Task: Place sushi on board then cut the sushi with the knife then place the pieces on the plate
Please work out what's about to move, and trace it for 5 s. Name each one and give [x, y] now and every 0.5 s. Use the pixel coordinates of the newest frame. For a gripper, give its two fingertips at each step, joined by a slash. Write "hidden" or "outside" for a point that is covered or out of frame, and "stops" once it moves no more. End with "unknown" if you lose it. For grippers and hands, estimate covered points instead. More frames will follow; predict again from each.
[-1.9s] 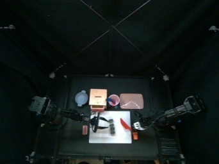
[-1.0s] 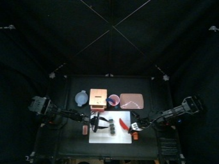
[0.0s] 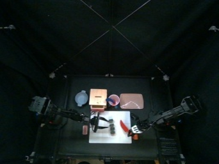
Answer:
red plastic knife: [126, 129] [124, 129] [122, 129] stops
left gripper: [108, 122]/[108, 127] [108, 121]/[108, 127] [108, 121]/[108, 127] [109, 121]/[109, 127] [110, 118]/[109, 124] [109, 115]/[108, 121] [105, 113]/[105, 119] [102, 111]/[102, 117] stops
right gripper: [128, 135]/[128, 137] [128, 134]/[128, 136] [127, 134]/[127, 136] [123, 128]/[123, 132] [118, 119]/[117, 125] [114, 116]/[113, 122] [112, 116]/[112, 122] [110, 116]/[111, 122] [110, 117]/[111, 123] [110, 119]/[111, 124] [111, 119]/[111, 123]

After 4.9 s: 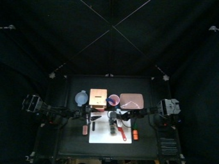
dark green sushi piece: [111, 121] [111, 119] [117, 115] [124, 112] hidden hidden hidden hidden hidden [127, 97] [127, 97]
right gripper: [111, 119]/[111, 123] [111, 118]/[111, 122] [116, 113]/[117, 117] [124, 107]/[125, 110] [127, 99]/[127, 103] [126, 97]/[126, 100] [126, 95]/[126, 100] [124, 99]/[124, 104] [121, 106]/[121, 111] [118, 113]/[117, 117] [115, 118]/[114, 124]

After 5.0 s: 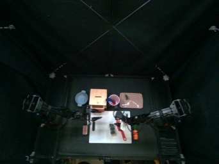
dark green sushi piece: [112, 126] [112, 126] [112, 126] [112, 126] [112, 126] [112, 126] [112, 125] [117, 117] [127, 110] hidden hidden
right gripper: [115, 118]/[114, 124] [114, 118]/[113, 124] [116, 122]/[116, 127] [113, 122]/[114, 127] [111, 123]/[112, 128] [111, 124]/[112, 127] [111, 123]/[112, 127] [116, 116]/[117, 119] [127, 106]/[127, 109] [131, 98]/[132, 102] [131, 97]/[132, 101]

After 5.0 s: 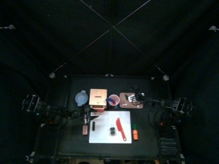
dark green sushi piece: [112, 129] [112, 129] [112, 129] [112, 129] [112, 129] [113, 128] [117, 122] [121, 116] [125, 112] hidden hidden
right gripper: [131, 97]/[132, 101] [130, 97]/[131, 101] [124, 105]/[125, 110] [115, 119]/[115, 124] [112, 126]/[113, 131] [112, 126]/[113, 130] [117, 120]/[117, 124] [121, 115]/[121, 118] [124, 109]/[125, 113] [124, 104]/[124, 108] [123, 102]/[124, 106]

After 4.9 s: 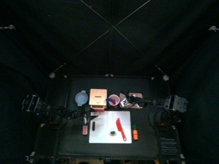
right gripper: [124, 100]/[124, 104] [121, 110]/[122, 114] [118, 120]/[118, 124] [114, 130]/[115, 135] [113, 131]/[113, 135] [117, 123]/[118, 127] [123, 113]/[124, 117] [129, 103]/[130, 107] [129, 103]/[129, 106] stops

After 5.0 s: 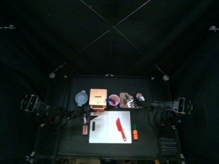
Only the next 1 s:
right gripper: [129, 101]/[129, 106] [124, 102]/[124, 106] [119, 103]/[120, 107]

